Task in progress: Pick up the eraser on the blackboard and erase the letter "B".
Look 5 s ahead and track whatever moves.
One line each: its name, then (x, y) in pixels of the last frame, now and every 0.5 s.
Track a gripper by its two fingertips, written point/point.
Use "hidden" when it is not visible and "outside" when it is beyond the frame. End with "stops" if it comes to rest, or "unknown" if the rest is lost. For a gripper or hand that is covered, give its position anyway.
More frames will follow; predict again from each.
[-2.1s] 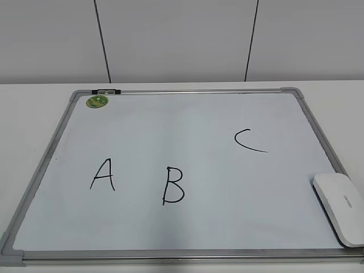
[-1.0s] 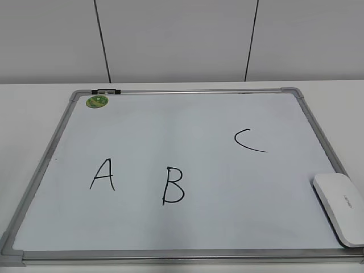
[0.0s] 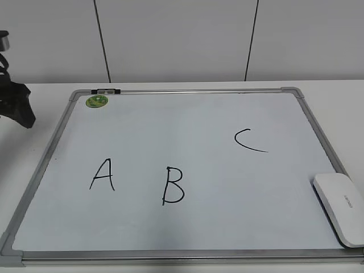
left gripper: (30, 127)/(0, 125) (43, 141)/(18, 140) (48, 152)/(32, 152) (48, 156)/(34, 156) (48, 156)/(35, 156) (49, 156)/(38, 156) (48, 156)/(43, 156) stops
right gripper: outside outside outside outside outside outside outside outside (363, 210)/(363, 208) (355, 212)/(363, 208) (343, 214)/(363, 209)

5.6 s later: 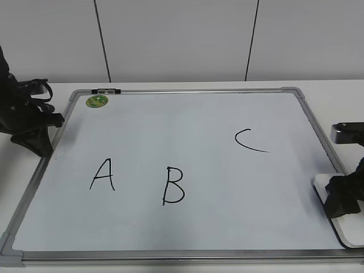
white whiteboard eraser: (342, 209) (343, 190) (296, 156) (218, 162) (200, 168) (194, 173) (175, 188) (174, 192) (200, 175) (215, 144) (261, 109)
right gripper: (329, 217)/(363, 210) (330, 196)/(363, 189) (279, 165)/(317, 151) (205, 171)/(237, 152) (188, 177)/(217, 158) (184, 183)/(210, 160) (165, 201)/(192, 175) (163, 204)/(190, 178) (187, 184)/(215, 162) (202, 152)/(232, 132) (246, 116)/(281, 101)

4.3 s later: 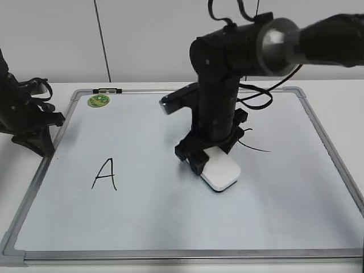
white whiteboard eraser: (210, 165) (231, 112) (306, 110) (333, 133) (325, 143) (321, 147) stops
left gripper: (50, 156)/(44, 156) (50, 156)/(44, 156) (50, 156)/(44, 156) (50, 156)/(44, 156) (50, 156)/(44, 156) (54, 148)/(41, 150) (48, 103)/(25, 106) (22, 48)/(0, 51) outside outside outside
right gripper: (197, 174)/(226, 153) (217, 119)/(251, 102) (289, 116)/(327, 106) (316, 137)/(354, 135) (308, 145)/(344, 142) (308, 130)/(343, 129) (319, 100)/(354, 99) (333, 71)/(363, 70) outside outside outside

